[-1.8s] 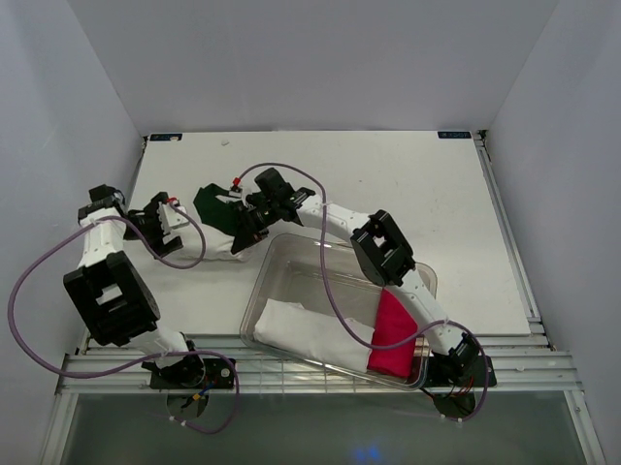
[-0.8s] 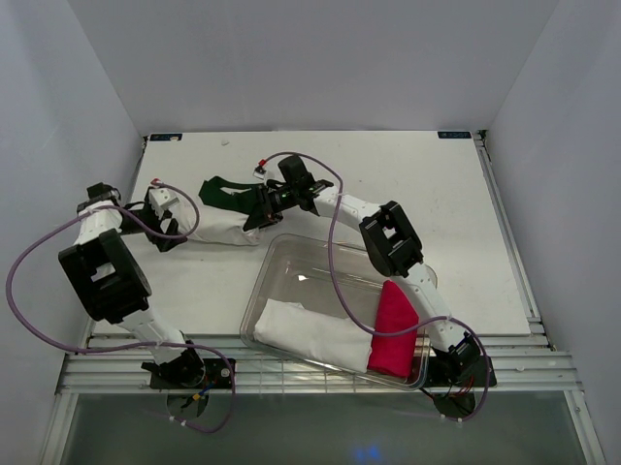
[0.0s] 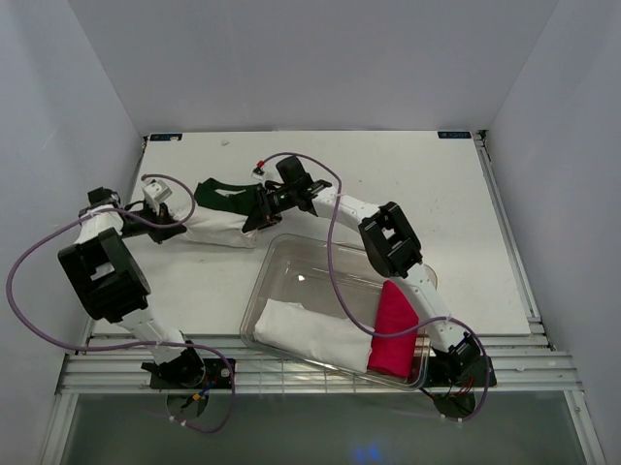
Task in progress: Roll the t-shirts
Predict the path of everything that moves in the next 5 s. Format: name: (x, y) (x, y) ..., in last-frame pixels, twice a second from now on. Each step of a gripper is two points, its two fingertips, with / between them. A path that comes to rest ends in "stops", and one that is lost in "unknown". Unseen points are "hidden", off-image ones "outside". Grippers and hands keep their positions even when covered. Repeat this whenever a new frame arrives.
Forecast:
white and green t-shirt: (218, 217) (197, 253) (199, 249) (204, 242) (203, 242) (202, 242) (203, 241) (211, 237) stops
robot's left gripper: (185, 227)/(185, 227) (159, 257)/(159, 257) (172, 245)/(172, 245) (174, 241)/(174, 241) (173, 240)/(173, 240) (173, 240)/(174, 240) (167, 241)/(175, 242) (172, 252)/(180, 254) (174, 251)/(174, 251) (168, 244)/(168, 244) (165, 246)/(173, 248)
robot's right gripper: (243, 232)/(245, 232) (222, 260)/(223, 260) (234, 238)/(239, 241) (236, 225)/(252, 230) (230, 226)/(246, 227) (232, 243)/(247, 241) (236, 243)/(237, 243) (239, 234)/(240, 234) (241, 233)/(241, 233) (246, 234)/(246, 234) (244, 230)/(254, 230)

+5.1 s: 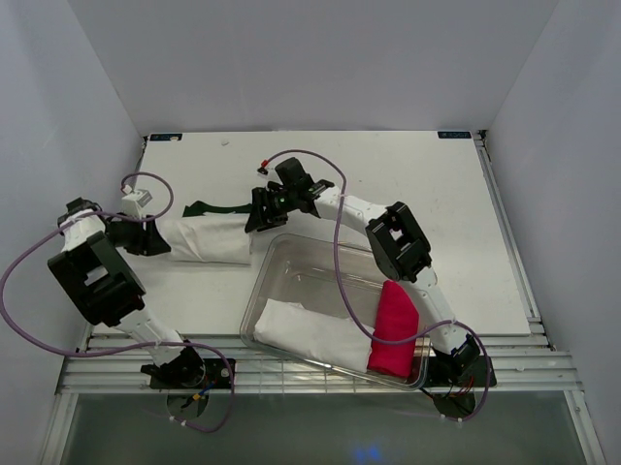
white and green t-shirt: (207, 234) (207, 234) (207, 234) (207, 234) (208, 230) (207, 223) stops
robot's left gripper: (160, 245)/(170, 248) (161, 255)/(172, 258) (168, 256)/(178, 260) (168, 252)/(177, 255) (176, 252)/(176, 252) (178, 248)/(178, 248) (177, 248)/(177, 248) (176, 248)/(176, 248) (172, 247)/(172, 247) (169, 247)/(169, 247) (170, 252)/(170, 252)
robot's right gripper: (246, 230)/(257, 229) (245, 234)/(257, 230) (241, 246)/(252, 243) (242, 244)/(251, 242) (239, 232)/(239, 232) (242, 220)/(251, 219) (247, 232)/(252, 231) (247, 232)/(247, 232) (251, 225)/(251, 225) stops

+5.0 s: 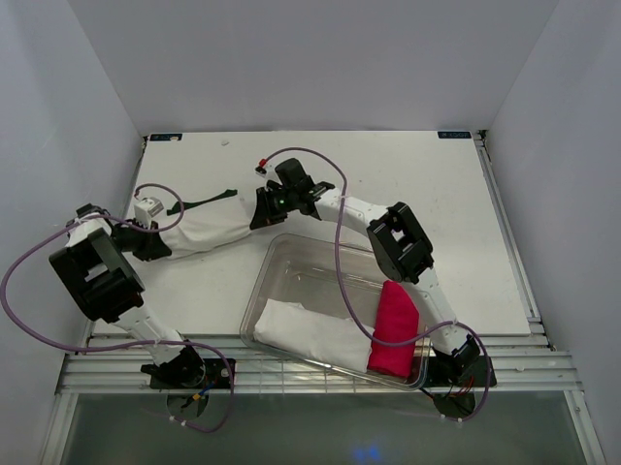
white and green t-shirt: (205, 224) (207, 227) (208, 227) (208, 227) (204, 242) (206, 246) (210, 244) (211, 243) stops
robot's left gripper: (170, 252)/(170, 252) (150, 247)/(162, 253) (162, 235)/(182, 237) (164, 227)/(171, 227) (163, 241)/(163, 241) (158, 244)/(167, 241) (131, 208)/(154, 214) (183, 236)/(198, 264) (183, 250)/(194, 278) (188, 258)/(189, 261) (172, 225)/(189, 247)
robot's right gripper: (252, 226)/(252, 226) (249, 221)/(259, 218) (234, 205)/(248, 203) (239, 217)/(241, 217) (240, 239)/(240, 239) (244, 237)/(244, 237) (246, 230)/(246, 231) (246, 228)/(246, 228) (246, 228)/(246, 228) (245, 226)/(245, 226) (240, 217)/(257, 220)

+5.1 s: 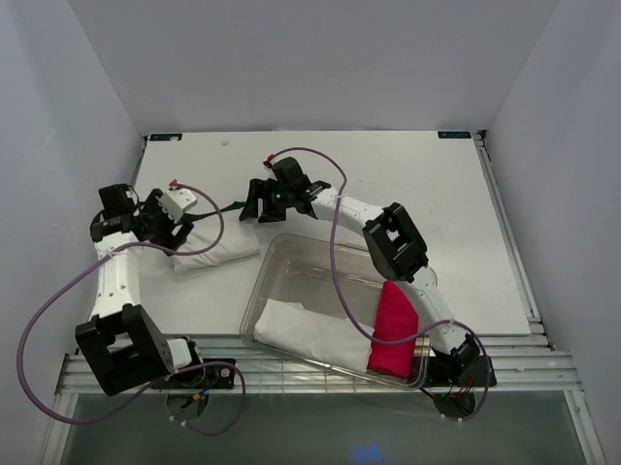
white and green t-shirt: (213, 239) (213, 239) (213, 239) (210, 237) (205, 232) (207, 213) (251, 215) (298, 269) (316, 283) (314, 286) (312, 289)
robot's left gripper: (168, 219)/(187, 239) (161, 246)/(186, 243) (164, 245)/(186, 237) (182, 235)/(182, 235) (175, 224)/(175, 224) (169, 203)/(169, 203) (223, 194)/(223, 194) (275, 240)/(275, 240) (291, 258)/(291, 258) (288, 265)/(288, 265) (286, 267)/(286, 267)
robot's right gripper: (241, 218)/(259, 220) (238, 217)/(258, 218) (235, 220)/(249, 221) (237, 224)/(239, 224) (235, 216)/(236, 216) (233, 196)/(235, 196) (286, 200)/(288, 200) (343, 266)/(345, 267) (356, 284)/(358, 285) (367, 281)/(381, 282) (328, 303)/(344, 282)

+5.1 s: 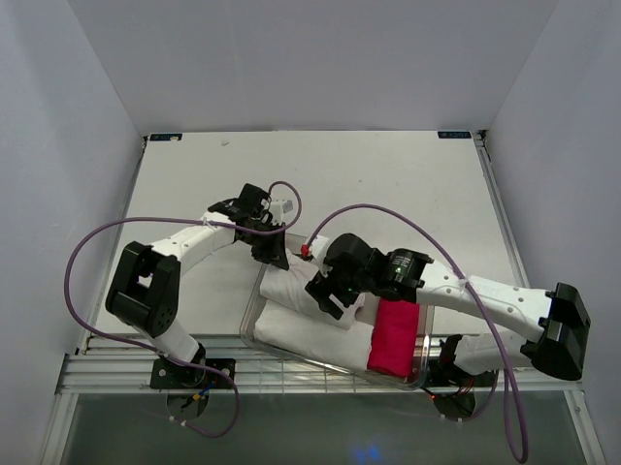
white and green t-shirt: (312, 289) (313, 287) (315, 285) (318, 285) (321, 285) (324, 286) (327, 288) (327, 286) stops
robot's left gripper: (286, 267)/(286, 267) (287, 267)/(287, 267) (287, 265)/(287, 265) (285, 242)/(299, 256) (289, 248)/(290, 273) (285, 276)/(284, 293) (288, 279)/(288, 279) (288, 277)/(288, 277) (291, 272)/(291, 272) (289, 267)/(295, 271) (286, 261)/(294, 270)
robot's right gripper: (321, 307)/(336, 283) (324, 321)/(337, 297) (337, 301)/(341, 297) (339, 300)/(340, 298) (338, 298)/(339, 296) (337, 298)/(338, 296) (350, 294)/(351, 292) (355, 285)/(365, 279) (352, 295)/(366, 288) (356, 292)/(357, 292) (362, 289)/(363, 289)

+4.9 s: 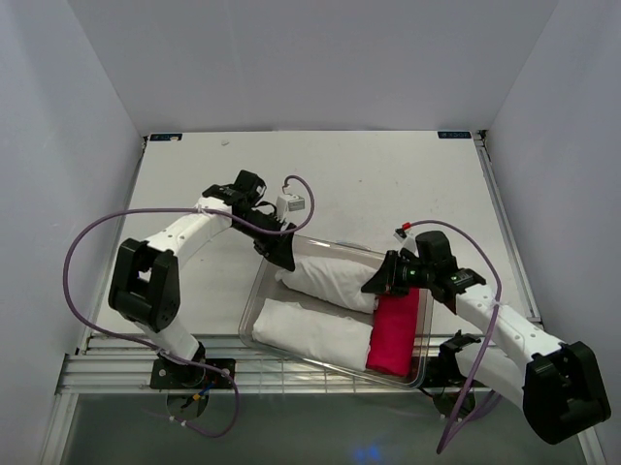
robot's left gripper: (287, 261)/(295, 269) (286, 265)/(296, 274) (297, 275)/(297, 275) (292, 268)/(292, 268) (288, 268)/(288, 268) (291, 267)/(291, 267) (290, 262)/(292, 263) (289, 249)/(297, 255) (286, 239)/(294, 247) (291, 247)/(297, 252) (284, 255)/(291, 261)
robot's right gripper: (363, 289)/(363, 289) (362, 291)/(363, 291) (363, 290)/(364, 290) (360, 291)/(360, 291) (365, 280)/(375, 283) (354, 263)/(354, 263) (355, 273)/(355, 273) (358, 280)/(358, 280) (354, 266)/(354, 266) (356, 255)/(356, 255) (388, 266)/(389, 266)

